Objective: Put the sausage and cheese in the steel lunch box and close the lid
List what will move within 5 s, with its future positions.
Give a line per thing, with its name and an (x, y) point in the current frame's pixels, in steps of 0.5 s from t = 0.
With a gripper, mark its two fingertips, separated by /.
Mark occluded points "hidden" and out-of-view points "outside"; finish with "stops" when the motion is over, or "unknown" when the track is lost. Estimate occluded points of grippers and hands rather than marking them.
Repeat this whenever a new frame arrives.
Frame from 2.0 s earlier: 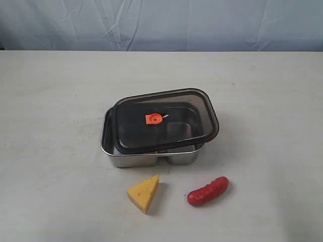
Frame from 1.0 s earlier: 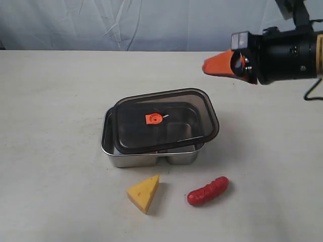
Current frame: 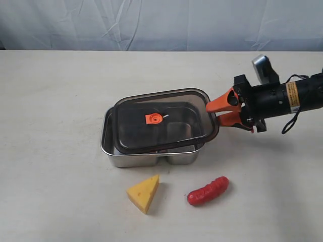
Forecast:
transparent lid with orange valve: (165, 120) (160, 119) (170, 92) (199, 31) hidden (319, 48) (305, 102) (289, 158) (279, 170) stops
robot's right gripper: (206, 108)/(215, 121) (197, 117)/(201, 122) (201, 97)/(203, 102) (247, 21)/(250, 24) outside outside (322, 173)/outside (290, 180)/(294, 170) (248, 183)/(269, 161) (222, 205)/(228, 178) (214, 203)/(213, 175)

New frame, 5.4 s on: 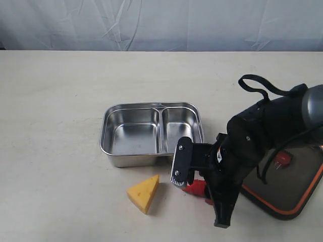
red sausage: (204, 189) (178, 159) (146, 120) (139, 120) (132, 136) (125, 144) stops
yellow cheese wedge: (144, 194) (144, 194) (144, 194) (144, 194) (144, 194) (144, 194) (144, 194) (142, 194) (141, 194) (152, 172) (164, 151)
robot's right gripper: (210, 203)/(210, 184) (188, 194)/(194, 176) (142, 126)/(154, 115) (134, 131)/(146, 121) (130, 139)/(152, 127) (135, 162)/(154, 157) (135, 180)/(163, 180) (131, 183)/(158, 188) (132, 185)/(157, 191) (143, 199)/(159, 199) (150, 138)/(166, 136)

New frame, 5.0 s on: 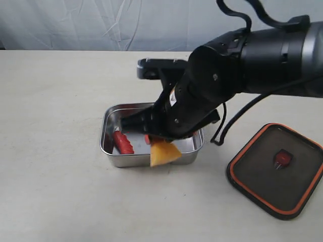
transparent lid with orange valve: (279, 170) (279, 170) (279, 170) (279, 170) (279, 170) (274, 165) (277, 153) (274, 134) (261, 116) (236, 130) (215, 125)
yellow cheese wedge: (164, 151) (182, 129) (186, 135) (180, 140) stops
robot's right gripper: (150, 138)/(166, 136) (174, 115)/(187, 112) (175, 126)/(187, 124) (171, 128)/(194, 124) (234, 153)/(248, 148) (218, 179)/(242, 172) (233, 179)/(241, 177) (221, 143)/(230, 142) (221, 122)/(230, 121) (215, 156)/(222, 154) (190, 132)/(195, 131)

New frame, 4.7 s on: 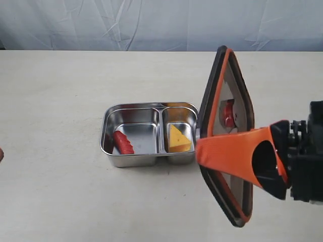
transparent lid with orange valve: (226, 136) (200, 125) (163, 124) (140, 117) (139, 110) (102, 94) (66, 86) (44, 81) (41, 79) (37, 75) (45, 90)
robot's left gripper: outside outside (10, 170)/(10, 170) outside outside outside/(17, 139) (7, 122)/(25, 147) (5, 127)/(13, 134) outside outside outside
robot's right gripper: (201, 149)/(206, 147) (174, 119)/(179, 119) (140, 124)/(146, 125) (97, 128)/(106, 127) (102, 130)/(111, 129) (40, 95)/(53, 96) outside outside (11, 177)/(45, 164) (109, 149)/(141, 136) (162, 71)/(189, 78)

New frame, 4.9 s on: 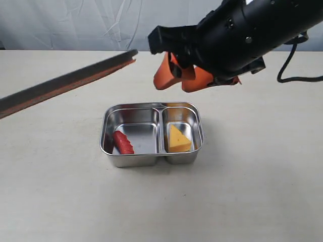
transparent lid with orange valve: (45, 90) (43, 90) (40, 90) (38, 84) (35, 88) (31, 96) (30, 95) (37, 85) (54, 73) (93, 70) (141, 82)
robot's left gripper: outside outside outside outside outside outside/(2, 149) outside/(1, 150) outside outside outside outside
robot's right gripper: (158, 82)/(186, 85) (134, 36)/(153, 63) (101, 47)/(119, 75) (101, 51)/(110, 65) (97, 54)/(107, 65) (90, 60)/(100, 70) (90, 42)/(99, 53) (94, 39)/(103, 49) (125, 5)/(131, 14) (147, 9)/(152, 18) (193, 70)/(197, 77)

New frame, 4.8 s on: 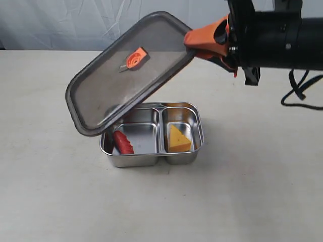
transparent lid with orange valve: (131, 74) (156, 95) (168, 79) (154, 72) (156, 82) (148, 92) (140, 87) (141, 76) (188, 64) (229, 67) (241, 86)
robot's right gripper: (186, 39)/(190, 48) (204, 76)/(208, 83) (221, 51)/(226, 58) (210, 44)/(214, 52) (212, 61)/(217, 66) (196, 60)/(200, 63) (196, 54)/(201, 58) (200, 44)/(204, 48) (246, 36)/(252, 38) (280, 53)/(287, 56) (290, 91)/(295, 96)

